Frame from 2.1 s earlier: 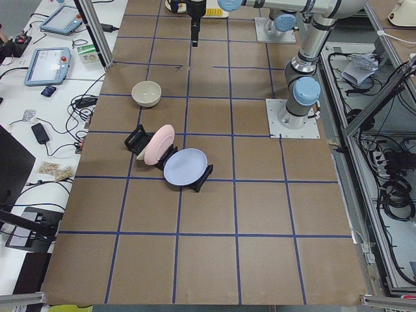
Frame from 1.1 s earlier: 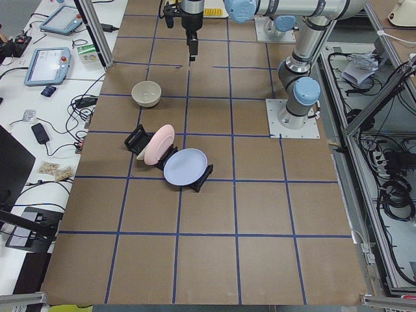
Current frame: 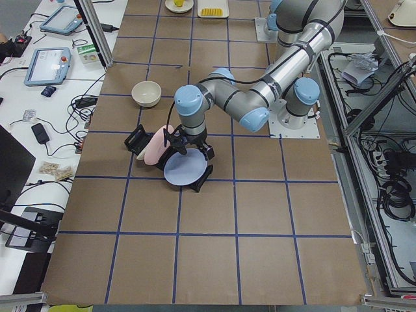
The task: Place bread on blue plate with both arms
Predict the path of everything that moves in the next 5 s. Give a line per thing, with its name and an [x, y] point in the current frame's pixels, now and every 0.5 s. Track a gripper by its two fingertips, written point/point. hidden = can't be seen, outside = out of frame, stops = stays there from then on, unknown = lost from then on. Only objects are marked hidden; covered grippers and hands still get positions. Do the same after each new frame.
blue plate: [185, 167] [185, 167] [185, 167] [185, 167] [185, 167] [186, 167] [193, 157] [201, 145] [203, 120] [200, 85] [198, 74]
left gripper: [207, 160]/[213, 155] [204, 171]/[209, 166] [200, 181]/[205, 176] [199, 182]/[205, 177] [199, 182]/[204, 178] [199, 181]/[202, 179] [205, 171]/[208, 169] [213, 158]/[216, 155] [210, 134]/[213, 132] [201, 102]/[203, 101] [200, 90]/[203, 89]

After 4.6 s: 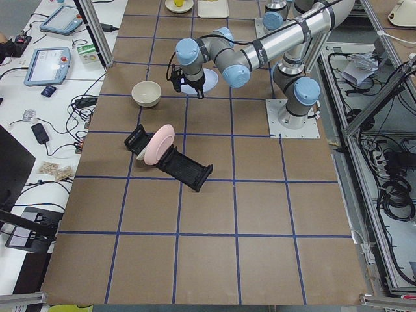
blue plate: [200, 81] [197, 74] [195, 66] stops
yellow ridged bread: hidden hidden [200, 12] [198, 18] [196, 33] [196, 51] [196, 61] stops
left gripper: [200, 99]/[202, 97] [200, 89]/[203, 88] [201, 80]/[203, 79] [200, 75]/[203, 73] [198, 72]/[202, 68] [195, 63]/[197, 58] [192, 56]/[194, 51] [191, 52]/[192, 47] stops
right gripper: outside outside [196, 12]/[196, 9] [195, 19]/[195, 16] [193, 33]/[193, 30] [193, 51]/[193, 48] [193, 61]/[193, 58] [193, 62]/[193, 58] [193, 52]/[193, 48] [193, 39]/[193, 35] [193, 33]/[193, 29]

